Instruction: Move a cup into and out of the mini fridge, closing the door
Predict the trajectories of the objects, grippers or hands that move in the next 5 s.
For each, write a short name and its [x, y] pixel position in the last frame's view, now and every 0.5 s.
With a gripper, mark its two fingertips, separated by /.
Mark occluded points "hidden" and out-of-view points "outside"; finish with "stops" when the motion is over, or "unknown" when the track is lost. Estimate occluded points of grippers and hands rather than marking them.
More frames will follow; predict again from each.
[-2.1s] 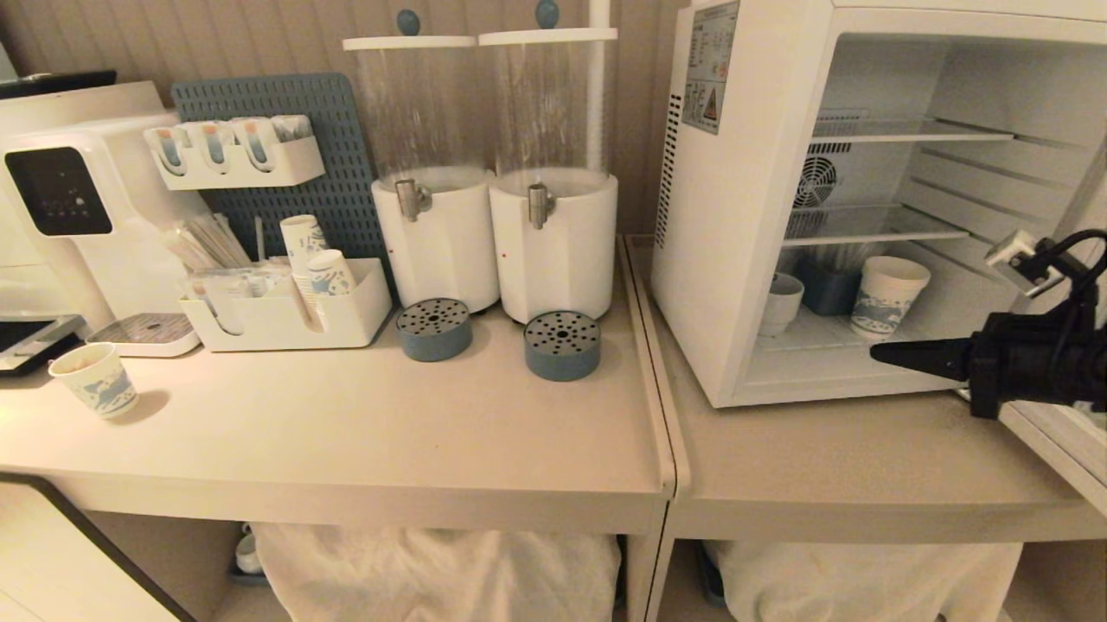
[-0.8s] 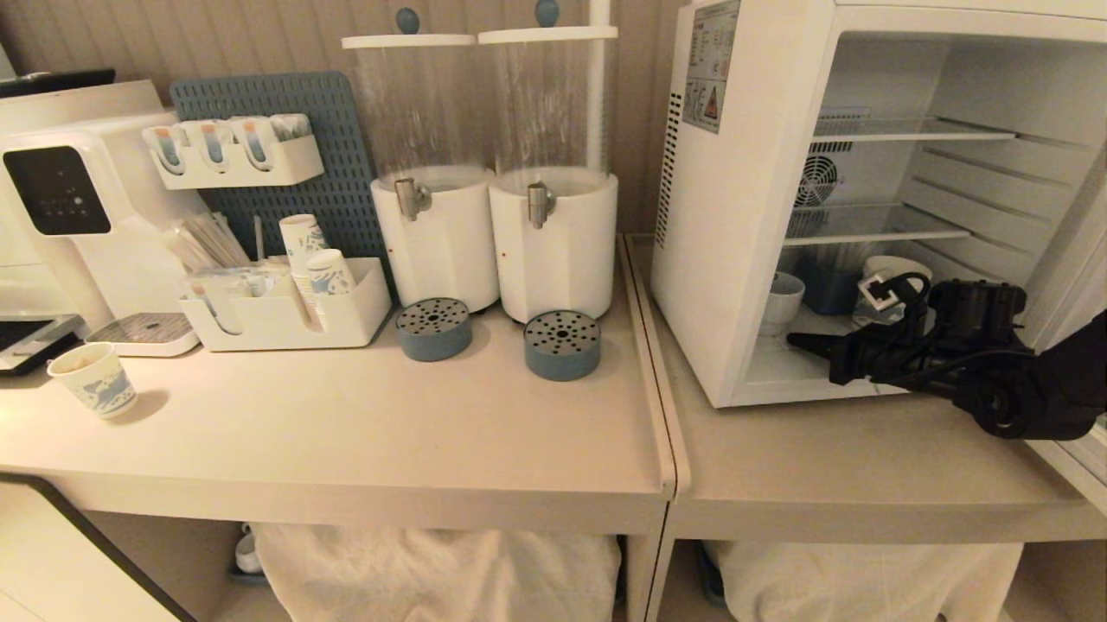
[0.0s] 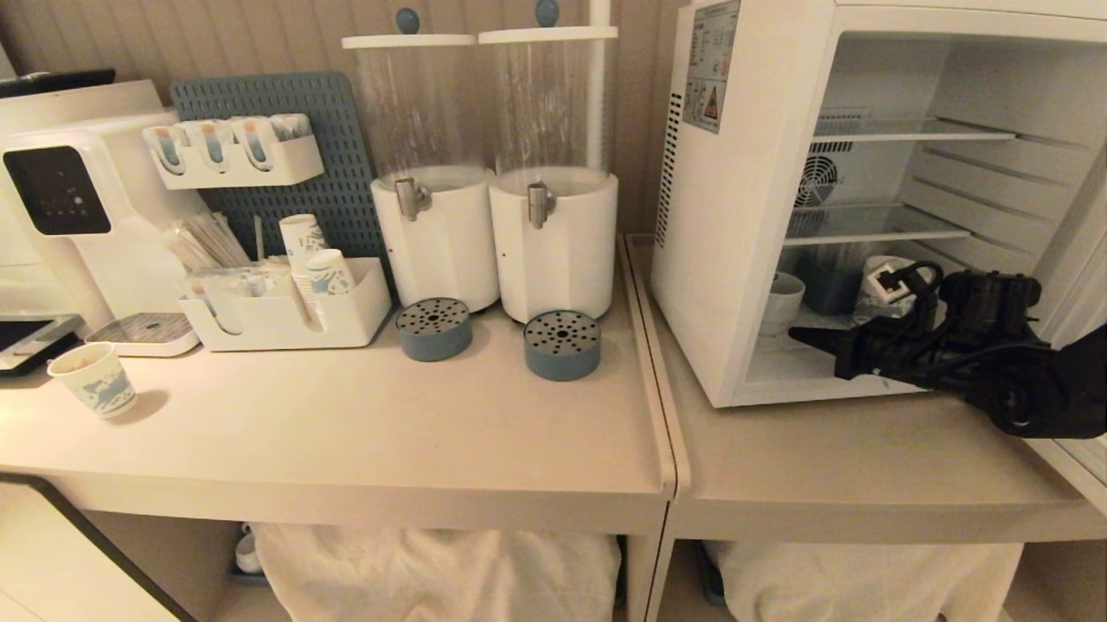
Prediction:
robot's right gripper: [786, 337]/[787, 336] [789, 333]/[790, 333] [795, 332]/[796, 332] [797, 331]/[804, 327] [784, 338]/[809, 326] [766, 338]/[798, 323] [750, 336]/[783, 321] [748, 330]/[783, 315] [744, 316]/[779, 299] [733, 314]/[768, 297] [730, 310]/[765, 293]

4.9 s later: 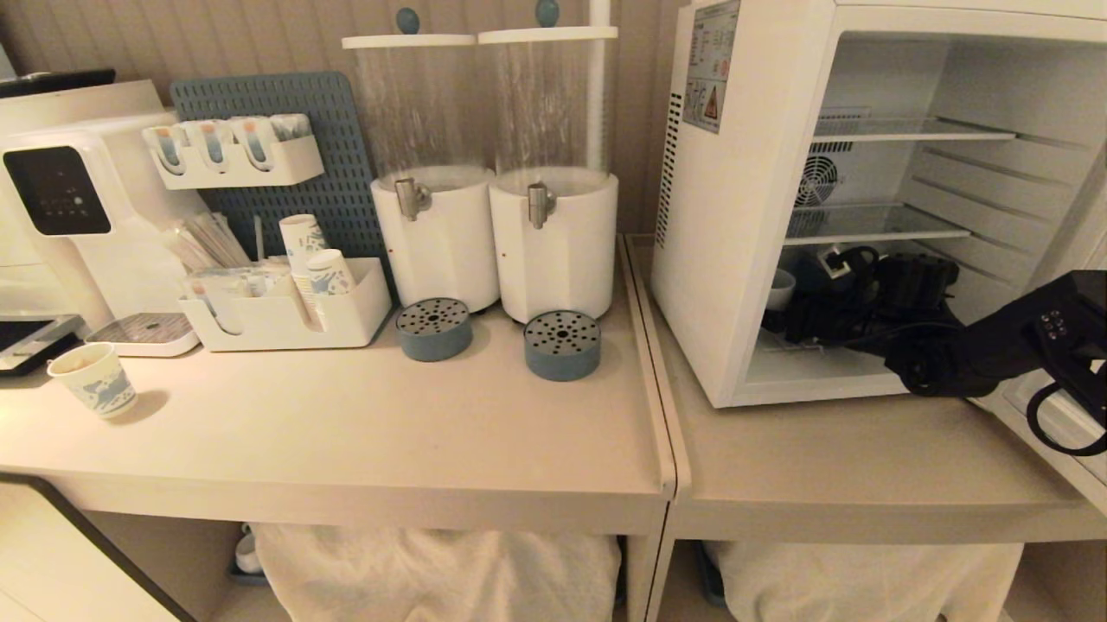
white ceramic mug: [766, 297] [766, 297] [766, 297] [766, 297] [766, 297] [766, 295] [767, 295] [770, 296] [776, 301] [785, 307] [794, 312]
robot's right gripper: [731, 310]/[765, 294] [730, 311]/[764, 294] [731, 308]/[765, 294] [732, 310]/[766, 296] [728, 312]/[763, 298] [732, 313]/[758, 303] [733, 316]/[757, 307] [735, 320]/[759, 311] [739, 332]/[764, 321] [746, 338]/[772, 327] [757, 340]/[783, 328]

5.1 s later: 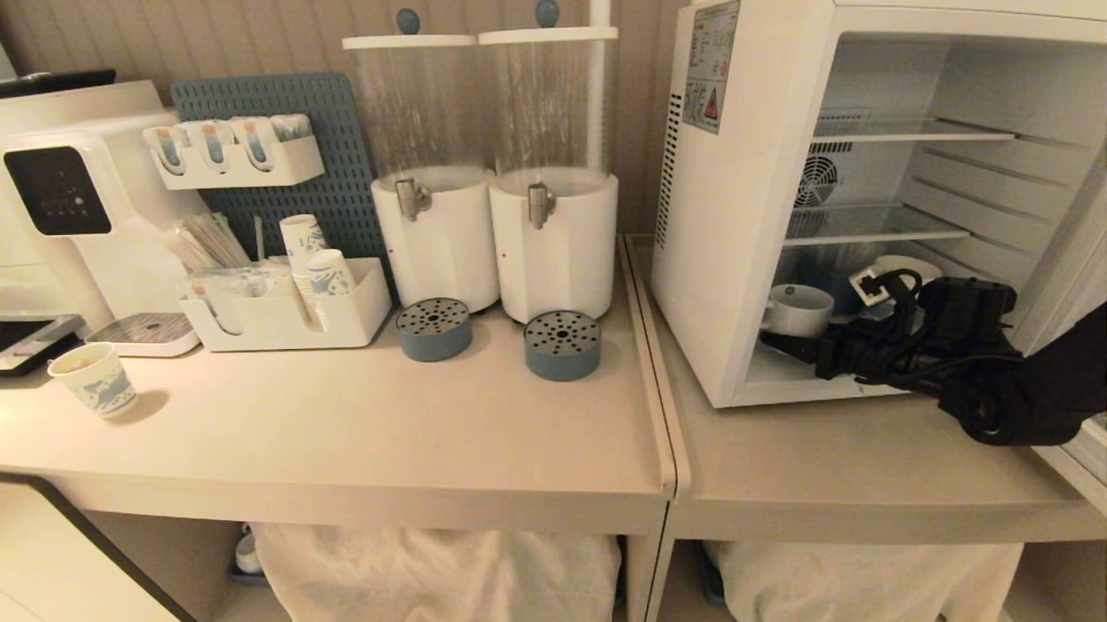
white ceramic mug: [796, 313] [805, 313] [836, 311] [902, 296] [1034, 268] hidden hidden hidden hidden hidden hidden
robot's right gripper: [758, 339]/[784, 327] [766, 340]/[793, 326] [791, 342]/[818, 327] [837, 332]/[867, 316] [945, 300]/[991, 296] outside outside [1007, 394]/outside outside outside outside

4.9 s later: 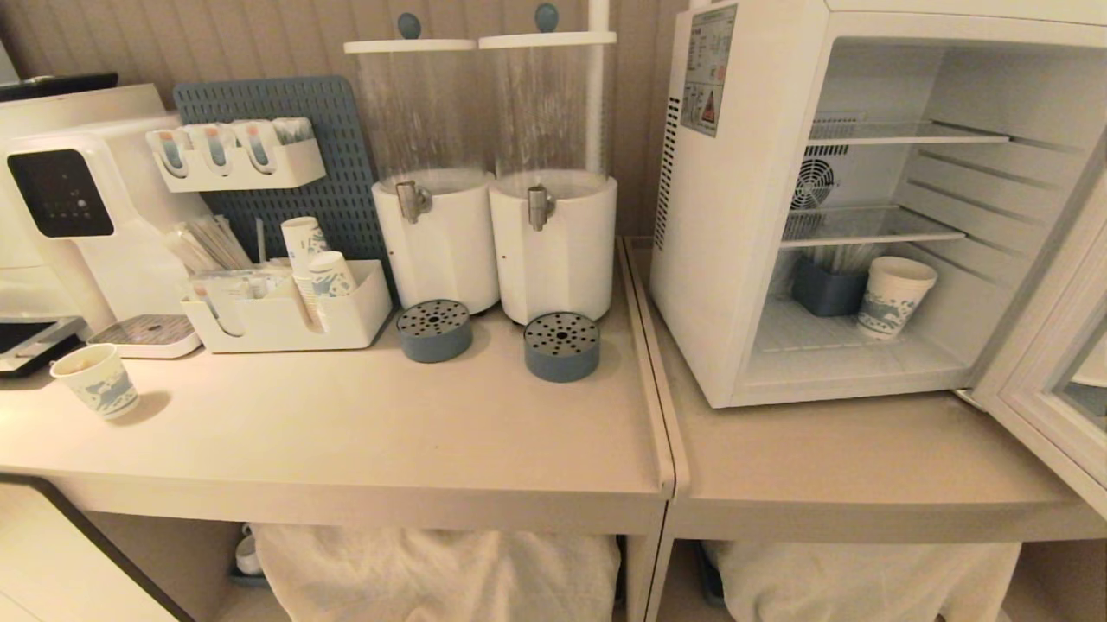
paper cup with blue pattern: [896, 295] [896, 295] [889, 291] [870, 281] [862, 273] [887, 271] [946, 271] [1004, 270] [1057, 269] [1090, 268] [1101, 270]

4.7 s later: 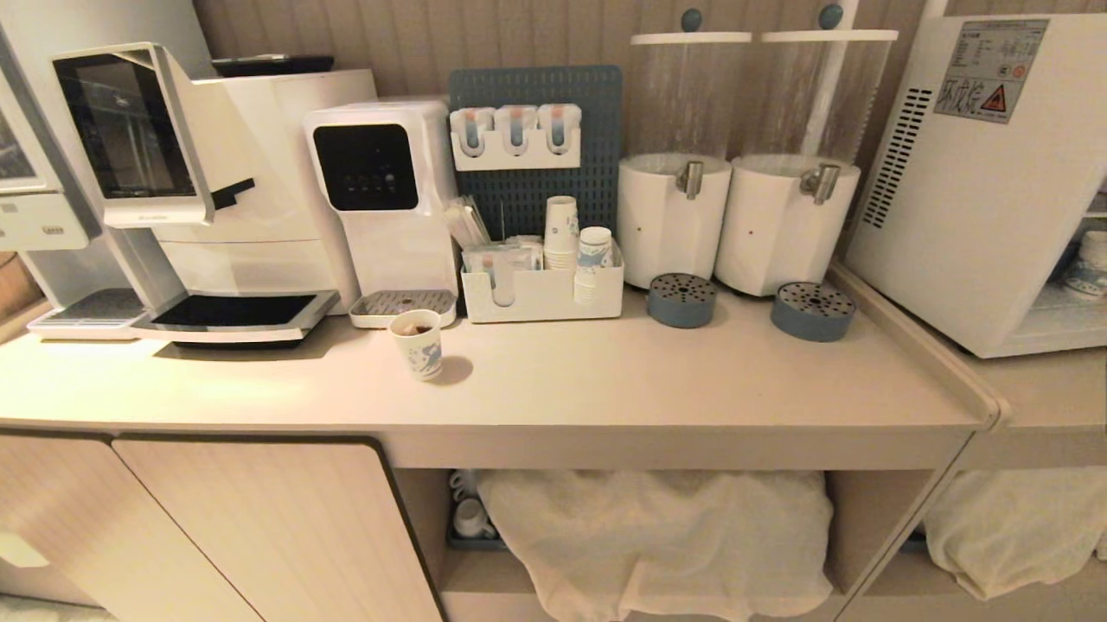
white ceramic mug: hidden hidden hidden hidden hidden hidden hidden [818, 328] [798, 347] [784, 362] [791, 352]
robot's right gripper: outside outside outside outside outside outside [1094, 297]/outside [849, 360]/[870, 332] [749, 374]/[773, 347] [754, 396]/[778, 375] [760, 391]/[787, 375]

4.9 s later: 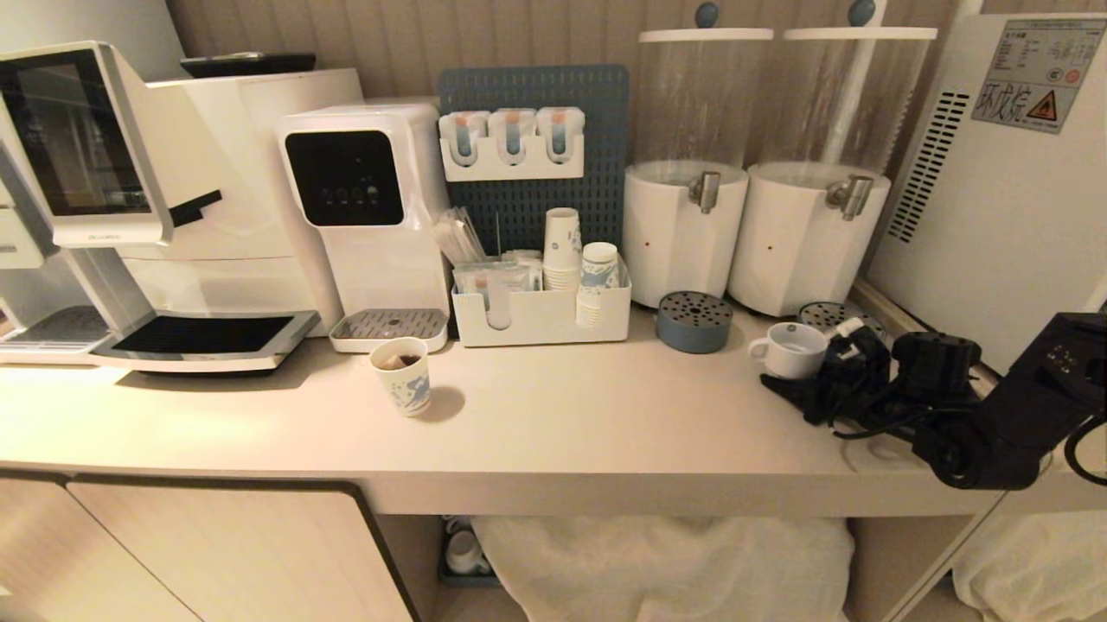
robot's right gripper: [761, 391]/[787, 375] [759, 392]/[785, 376] [761, 394]/[788, 380] [759, 396]/[792, 378] [762, 404]/[798, 385] [769, 414]/[806, 393] [797, 428]/[840, 402] [836, 443]/[882, 410] [926, 415]/[951, 398] outside outside

